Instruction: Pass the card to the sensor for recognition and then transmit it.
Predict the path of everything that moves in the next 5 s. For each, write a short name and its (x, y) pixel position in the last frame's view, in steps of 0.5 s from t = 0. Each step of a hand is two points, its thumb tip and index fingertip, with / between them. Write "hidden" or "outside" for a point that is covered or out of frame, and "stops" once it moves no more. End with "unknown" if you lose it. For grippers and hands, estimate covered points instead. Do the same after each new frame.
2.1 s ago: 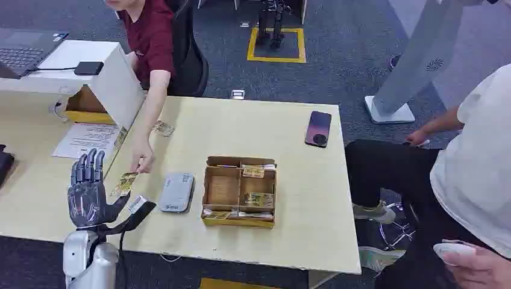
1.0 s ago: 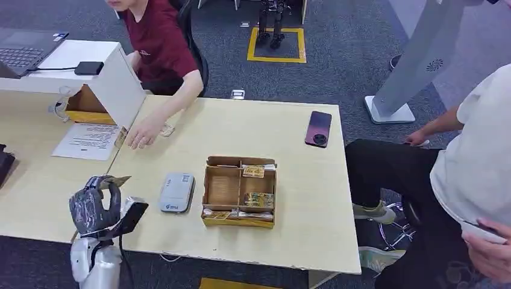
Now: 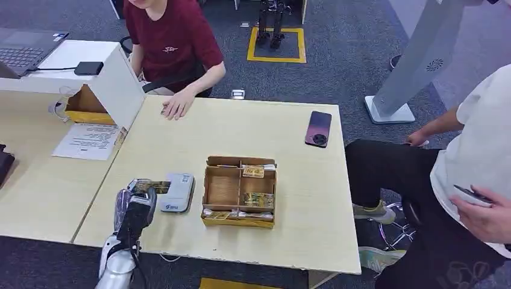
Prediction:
gold printed card: (153, 187) (182, 187) (186, 181) (184, 172) (170, 176) (157, 180) (159, 183) (162, 185) (165, 187) (169, 191) (168, 191)
robot hand: (152, 189)/(144, 180) (180, 190)/(174, 179) (182, 183)/(177, 173) (178, 174)/(172, 165) (166, 178)/(158, 170) (154, 182)/(145, 174) (157, 184)/(148, 176) (160, 187)/(150, 179) (163, 190)/(153, 182) (166, 193)/(157, 185) (166, 193)/(157, 185)
right hand of person in white: (472, 187)/(450, 199) (449, 181)/(428, 193) (436, 191)/(417, 204) (424, 204)/(408, 219) (434, 212)/(417, 227) (443, 219)/(426, 235) (450, 213)/(431, 227) (457, 207)/(436, 220) (458, 205)/(436, 217) (450, 209)/(430, 222) (443, 212)/(425, 228)

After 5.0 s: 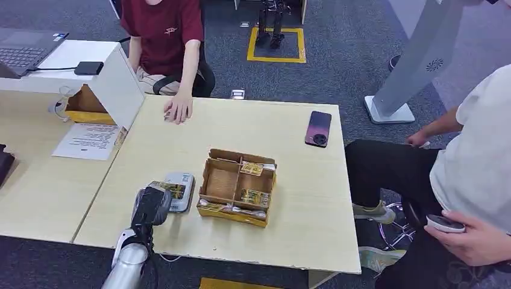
gold printed card: (168, 191) (165, 190) (166, 190) (166, 191) (165, 191) (164, 190) (155, 184) (140, 173) (137, 169) (137, 168) (120, 146)
robot hand: (166, 193)/(157, 185) (162, 192)/(153, 183) (161, 192)/(154, 183) (162, 193)/(157, 184) (166, 192)/(161, 183) (168, 191)/(165, 183) (156, 185)/(153, 179) (137, 176)/(128, 172) (134, 172)/(125, 169) (133, 172)/(125, 169) (119, 148)/(108, 145)
right hand of person in red: (164, 110)/(170, 121) (164, 110)/(168, 121) (165, 110)/(170, 119) (165, 109)/(171, 118) (166, 110)/(171, 118) (167, 110)/(172, 119) (169, 102)/(173, 110) (172, 89)/(175, 96) (157, 89)/(158, 97) (152, 118)/(149, 129) (133, 122)/(128, 130)
right hand of person in white: (443, 212)/(425, 228) (438, 214)/(422, 230) (431, 214)/(417, 230) (423, 216)/(411, 231) (430, 217)/(415, 231) (463, 217)/(438, 227) (471, 211)/(443, 220) (472, 199)/(443, 209) (435, 178)/(418, 192) (435, 176)/(418, 190) (435, 180)/(418, 194)

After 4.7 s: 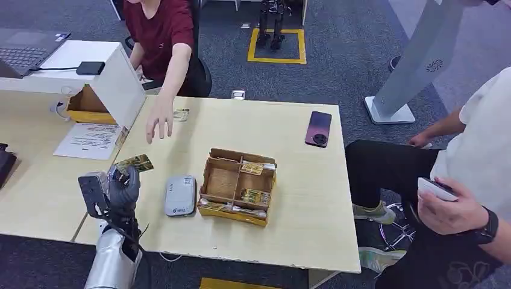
gold printed card: (134, 165) (110, 133) (113, 133) (126, 125) (149, 118) (168, 118) (165, 120) (166, 122) (172, 125) (176, 126) (176, 125)
robot hand: (132, 168)/(121, 167) (111, 136)/(99, 130) (114, 136)/(101, 131) (128, 136)/(100, 122) (138, 138)/(96, 117) (161, 164)/(121, 131) (204, 212)/(186, 163) (228, 234)/(226, 190) (227, 235)/(231, 194) (222, 230)/(223, 188) (215, 223)/(212, 181)
right hand of person in red: (149, 128)/(149, 143) (121, 118)/(114, 122) (128, 122)/(125, 129) (136, 114)/(138, 121) (151, 109)/(155, 115) (166, 110)/(169, 117) (167, 111)/(171, 120) (167, 114)/(174, 120) (169, 116)/(178, 122) stops
right hand of person in white: (436, 178)/(419, 192) (435, 181)/(417, 196) (434, 183)/(415, 192) (453, 187)/(433, 199) (480, 183)/(465, 201) (504, 174)/(497, 198) outside (467, 166)/(471, 183) (469, 170)/(473, 186) (473, 175)/(477, 191) (469, 176)/(473, 192)

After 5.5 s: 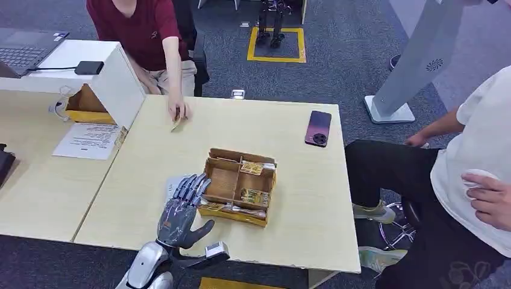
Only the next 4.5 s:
gold printed card: (176, 123) (171, 116) (168, 113) (165, 110) (164, 109) (166, 110) (167, 115) stops
gold printed card: (212, 207) (212, 207) (212, 207) (212, 207) (212, 207) (210, 201) (164, 143) (140, 115) (130, 104) (120, 94)
pale printed card: (180, 116) (174, 114) (170, 113) (167, 111) (166, 109) (167, 111) (167, 115) stops
robot hand: (213, 221)/(210, 180) (214, 222)/(213, 180) (216, 222)/(214, 181) (214, 217)/(212, 191) (212, 210)/(210, 201) (211, 204)/(208, 196) (159, 142)/(159, 133) (130, 111)/(126, 94) (117, 100)/(106, 72) (103, 89)/(85, 49)
right hand of person in red: (171, 116)/(175, 121) (165, 112)/(172, 116) (160, 111)/(169, 114) (158, 110)/(167, 112) (157, 109)/(166, 113) (158, 110)/(167, 115) (153, 113)/(161, 122) (146, 108)/(152, 118) (139, 101)/(142, 109) (132, 94)/(132, 100)
left hand of person in red: (157, 83)/(161, 93) (163, 85)/(167, 93) (167, 84)/(171, 93) (170, 82)/(174, 90) (171, 81)/(177, 89) (172, 81)/(178, 89) (175, 83)/(179, 90) (176, 85)/(180, 92) stops

